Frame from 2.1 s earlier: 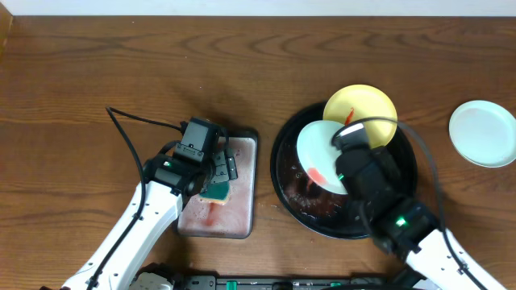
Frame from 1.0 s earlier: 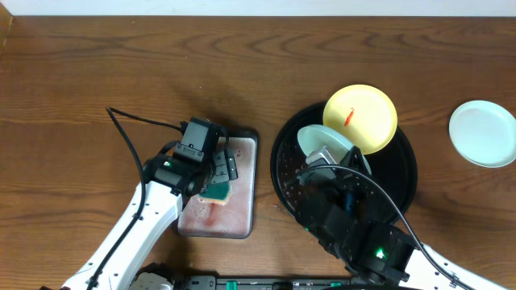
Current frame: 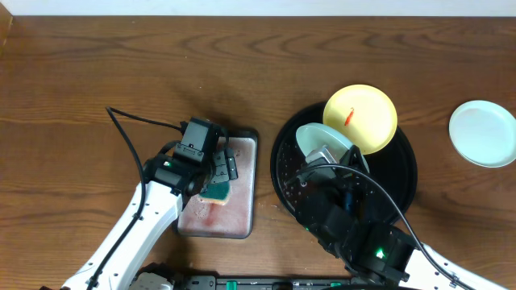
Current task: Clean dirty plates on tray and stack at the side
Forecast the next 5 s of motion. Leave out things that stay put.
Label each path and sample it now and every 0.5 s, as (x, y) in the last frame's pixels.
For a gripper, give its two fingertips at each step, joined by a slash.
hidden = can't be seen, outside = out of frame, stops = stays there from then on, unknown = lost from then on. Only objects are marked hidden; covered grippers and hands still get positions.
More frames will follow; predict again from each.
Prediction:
mint green plate: (333, 155) (333, 147) (337, 147) (337, 148) (336, 148) (385, 135) (433, 128) (476, 147) (487, 135) stops
robot's right gripper: (354, 148)/(354, 148) (355, 144)/(355, 144) (357, 142)/(357, 142) (358, 142)/(358, 142) (356, 143)/(356, 143) (378, 132)/(378, 132) (480, 151)/(480, 151) (504, 176)/(504, 176) outside (452, 129)/(463, 144) (387, 126)/(407, 126)

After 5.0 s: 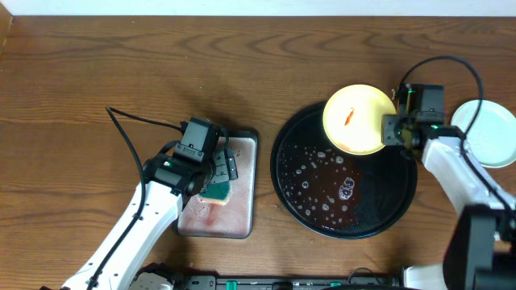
yellow plate: (360, 119) (376, 167) (374, 171) (374, 172) (370, 169) (353, 165) (338, 165) (338, 165) (334, 165) (332, 167) (332, 173)
robot's right gripper: (387, 126)/(407, 126) (394, 135)/(394, 135) (392, 143)/(407, 144) (414, 157)/(428, 161) (403, 169)/(410, 171) (389, 176)/(389, 176) (367, 161)/(372, 162) (349, 138)/(362, 127) (351, 138)/(351, 138) (359, 140)/(359, 140) (367, 172)/(367, 172)

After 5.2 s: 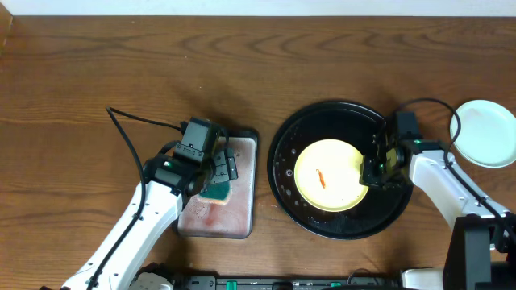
green and yellow sponge: (214, 185) (214, 185) (217, 180) (216, 188) (217, 188) (218, 187) (218, 185) (235, 182) (274, 175) (311, 176) (315, 174)
robot's left gripper: (198, 168)/(230, 162) (197, 170)/(229, 164) (218, 179)/(220, 179) (209, 184)/(228, 182) (218, 197)/(220, 197) (213, 187)/(233, 184) (215, 183)/(218, 183) (222, 181)/(224, 181) (277, 170)/(279, 170) (315, 173)/(317, 173) (313, 172)/(315, 172)
robot's right gripper: (367, 179)/(367, 179) (357, 168)/(364, 170) (360, 160)/(369, 160) (360, 162)/(368, 162) (360, 161)/(368, 161) (360, 161)/(368, 161) (362, 161)/(371, 161) (367, 161)/(371, 162) (356, 165)/(356, 165) (355, 168)/(355, 168) (354, 170)/(354, 170)

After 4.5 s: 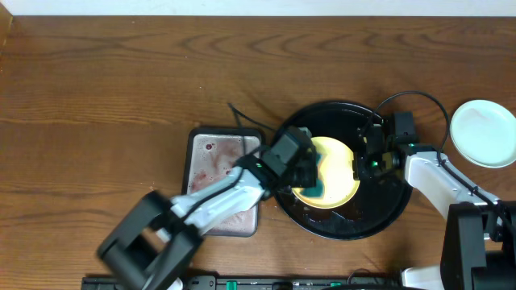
green and yellow sponge: (311, 176) (315, 174) (302, 166) (301, 169) (299, 171) (298, 172) (313, 175) (315, 175) (295, 168) (293, 164) (262, 173)
robot's left gripper: (315, 173)/(317, 173) (313, 172)/(315, 172) (303, 161)/(305, 161) (333, 168)/(335, 167) (307, 185)/(309, 185) (296, 167)/(298, 167) (337, 171)/(339, 170) (309, 173)/(311, 173) (283, 164)/(285, 164) (292, 157)/(295, 157) (224, 168)/(226, 168)

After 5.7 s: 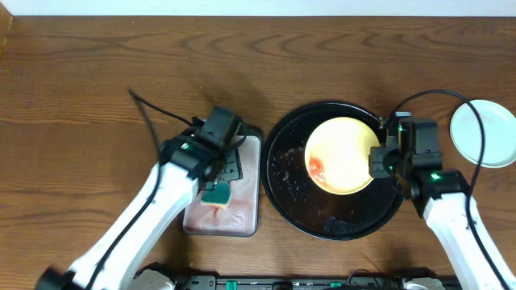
robot's right gripper: (378, 151)/(378, 151) (387, 149)/(387, 149) (376, 151)/(376, 151) (367, 149)/(367, 149) (360, 151)/(360, 151) stops

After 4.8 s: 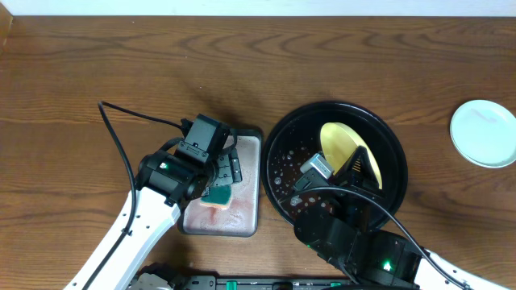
yellow plate: (351, 159) (351, 159) (351, 159) (352, 159) (355, 149) (353, 167) (352, 183) (351, 182) (348, 179) (348, 167) (352, 146)
robot's right gripper: (362, 149)/(362, 149) (362, 149)/(362, 149) (362, 149)/(362, 149) (363, 149)/(363, 149) (364, 148)/(364, 148) (378, 131)/(378, 131) (393, 137)/(393, 137) (390, 175)/(407, 180) (382, 190)/(382, 190) (389, 167)/(389, 167) (384, 142)/(384, 142)

